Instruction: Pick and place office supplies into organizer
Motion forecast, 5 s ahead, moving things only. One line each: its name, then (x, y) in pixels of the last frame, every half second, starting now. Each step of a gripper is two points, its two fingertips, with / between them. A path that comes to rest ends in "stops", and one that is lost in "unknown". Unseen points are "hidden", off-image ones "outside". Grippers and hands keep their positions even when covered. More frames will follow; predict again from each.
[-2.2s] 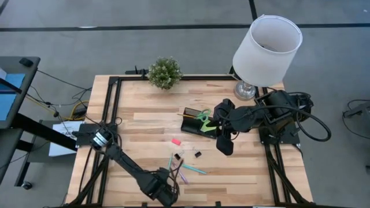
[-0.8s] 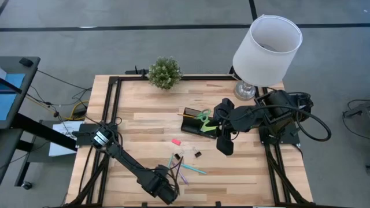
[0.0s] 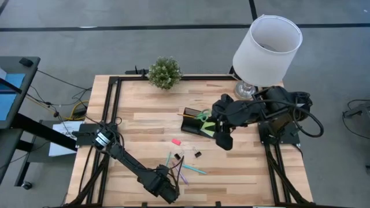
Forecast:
turquoise blue pen: (194, 169) (194, 169) (194, 169) (194, 169) (194, 169) (194, 169) (194, 169) (196, 169) (201, 170) stops
black binder clip: (177, 156) (182, 157) (184, 157) (185, 158) (186, 158) hidden hidden hidden hidden hidden hidden
robot's left gripper: (154, 187)/(159, 190) (158, 188)/(158, 188) (157, 189)/(157, 189) (157, 188)/(157, 188) (153, 188)/(153, 188) (154, 186)/(154, 186) (155, 185)/(155, 185) (155, 185)/(155, 185) (155, 184)/(155, 184) (153, 182)/(154, 183) (151, 171)/(155, 177)
robot's right gripper: (205, 128)/(206, 122) (212, 128)/(212, 122) (208, 137)/(206, 133) (198, 144)/(193, 136) (189, 156)/(185, 150) (183, 161)/(180, 156) (175, 165)/(172, 161) (175, 166)/(173, 162) (175, 166)/(174, 163) (175, 165)/(175, 164) (180, 158)/(180, 157)

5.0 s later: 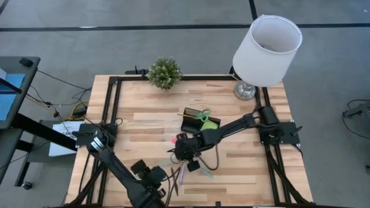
light teal pen: (170, 161) (195, 117) (202, 105) hidden hidden hidden (199, 111) stops
robot's left gripper: (151, 171)/(155, 177) (158, 163)/(161, 168) (155, 159)/(158, 163) (156, 156)/(159, 160) (157, 155)/(159, 159) (156, 155)/(159, 159) (161, 146)/(163, 150) (158, 110)/(160, 114) (168, 124)/(172, 130) (169, 136)/(172, 142) (152, 117)/(155, 123)
robot's right gripper: (180, 158)/(180, 157) (195, 116)/(195, 116) (215, 98)/(215, 97) (210, 100)/(209, 100) (204, 101)/(203, 101) (202, 102)/(199, 100) (203, 112)/(204, 107) (220, 133)/(221, 127) (220, 153)/(223, 144) (205, 174)/(208, 166) (188, 168)/(191, 163)

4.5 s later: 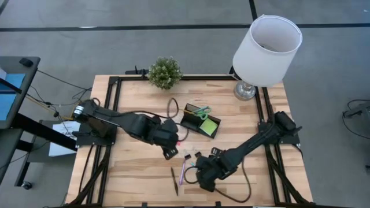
robot's left gripper: (169, 136)/(172, 142) (152, 117)/(155, 123) (146, 111)/(149, 117) stops
robot's right gripper: (205, 174)/(208, 166) (188, 168)/(191, 163) (185, 164)/(188, 159) (188, 163)/(191, 159) (189, 166)/(192, 161) (188, 162)/(190, 158) (189, 165)/(191, 162) (189, 163)/(190, 159) (189, 164)/(190, 160) (190, 162)/(190, 162) (187, 163)/(187, 163)

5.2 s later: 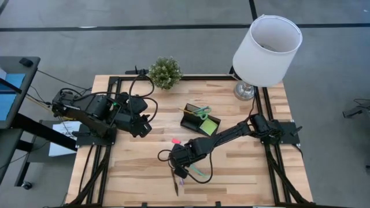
turquoise blue pen: (196, 169) hidden hidden hidden (192, 109) stops
robot's left gripper: (145, 110)/(149, 115) (137, 104)/(141, 109) (133, 99)/(137, 104) (134, 98)/(138, 103) (134, 98)/(138, 103) (135, 99)/(139, 104) (149, 124)/(150, 131) (167, 151)/(165, 155) (170, 168)/(166, 171) (176, 174)/(173, 177) (175, 172)/(172, 175)
robot's right gripper: (183, 161)/(183, 161) (179, 130)/(179, 130) (176, 93)/(176, 93) (182, 94)/(182, 94) (184, 94)/(185, 93) (182, 100)/(185, 95) (192, 127)/(194, 121) (208, 143)/(210, 137) (220, 151)/(222, 144) (218, 154)/(220, 147) (218, 154)/(219, 147)

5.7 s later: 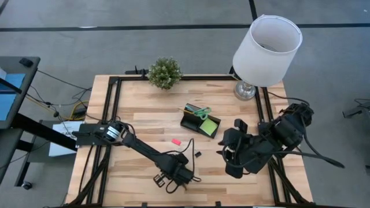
black mesh desk organizer: (201, 121) (201, 121) (201, 121) (201, 121) (205, 123) (205, 123) (205, 123) (206, 126) stops
robot's left gripper: (172, 170)/(172, 170) (183, 130)/(183, 131) (180, 90)/(179, 90) (183, 100)/(183, 100) (189, 106)/(189, 106) (183, 99)/(183, 99) (190, 105)/(189, 105) (193, 109)/(192, 110) (194, 109)/(190, 111) (198, 114)/(194, 119) (187, 113)/(187, 121)
robot's right gripper: (217, 152)/(218, 145) (218, 153)/(220, 147) (224, 164)/(225, 157) (224, 163)/(225, 155) stops

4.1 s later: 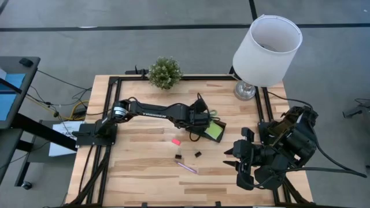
robot's left gripper: (194, 109)/(190, 112) (198, 112)/(194, 117) (183, 112)/(184, 119) (179, 117)/(180, 124) (168, 116)/(169, 125) (132, 97)/(135, 105) (142, 112)/(144, 119) stops
robot's right gripper: (224, 162)/(225, 154) (223, 161)/(224, 153) (223, 160)/(224, 153) (223, 161)/(224, 153) (219, 152)/(220, 145) (227, 154)/(230, 148) (202, 169)/(205, 165) (199, 175)/(201, 171) stops

